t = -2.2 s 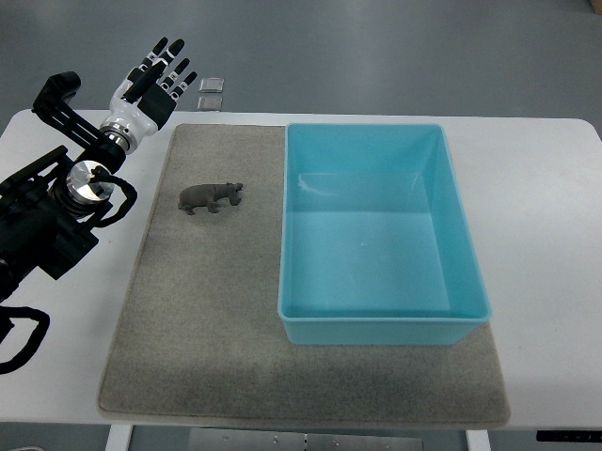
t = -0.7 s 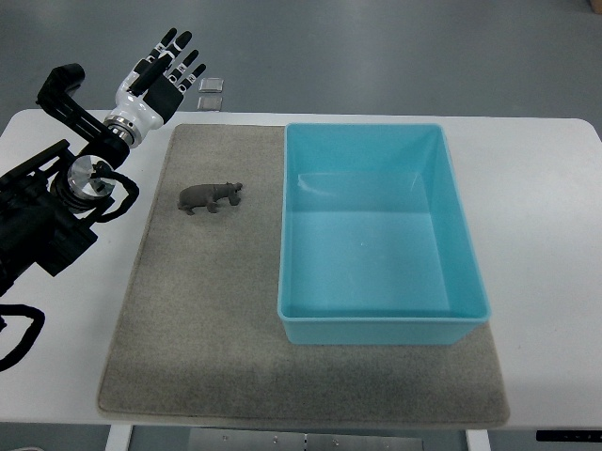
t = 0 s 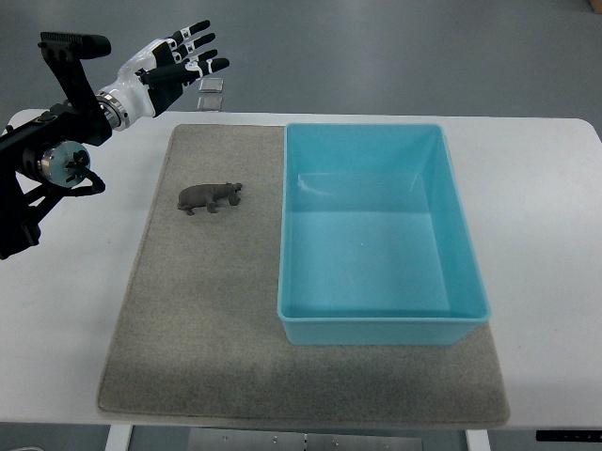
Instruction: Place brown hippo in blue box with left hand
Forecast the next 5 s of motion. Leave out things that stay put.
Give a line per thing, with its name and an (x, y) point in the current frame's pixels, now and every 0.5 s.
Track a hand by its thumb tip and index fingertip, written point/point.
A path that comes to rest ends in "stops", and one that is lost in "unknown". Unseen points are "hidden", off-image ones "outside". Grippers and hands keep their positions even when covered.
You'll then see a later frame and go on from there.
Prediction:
left robot hand: (227, 63)/(208, 23) (227, 131)/(227, 70) (210, 164)/(226, 101) (207, 196)/(237, 137) (201, 208)/(239, 153) (194, 211)/(236, 159) (195, 215)/(240, 166) (200, 217)/(242, 173) (203, 215)/(240, 182) (203, 213)/(236, 187) (206, 209)/(232, 188)

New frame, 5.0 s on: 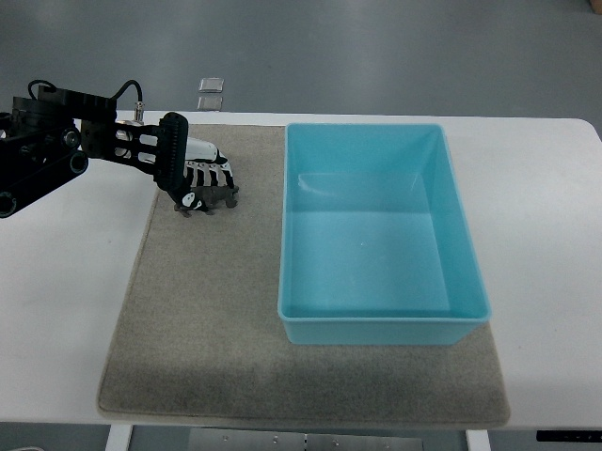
brown toy hippo: (206, 199) (216, 163) (251, 109) (299, 121) (329, 147) (355, 173) (370, 194) (370, 197) (362, 239) stops
left robot hand: (206, 209)/(232, 188) (217, 175)/(242, 150) (245, 121)/(276, 94) (291, 135)/(324, 106) (319, 159)/(355, 132) (345, 185)/(381, 159) (358, 205)/(396, 180) (356, 203)/(398, 170) (344, 208)/(402, 144) (330, 143)/(359, 63) (312, 100)/(314, 24)

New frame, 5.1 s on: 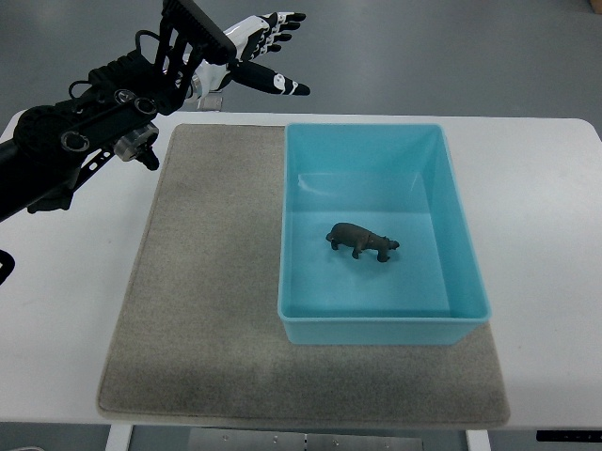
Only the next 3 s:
left robot hand: (309, 91)/(304, 16) (263, 20)/(239, 0) (239, 0)/(215, 0) (225, 3)/(203, 2) (210, 7)/(192, 5) (218, 21)/(204, 18) (217, 23)/(203, 19)

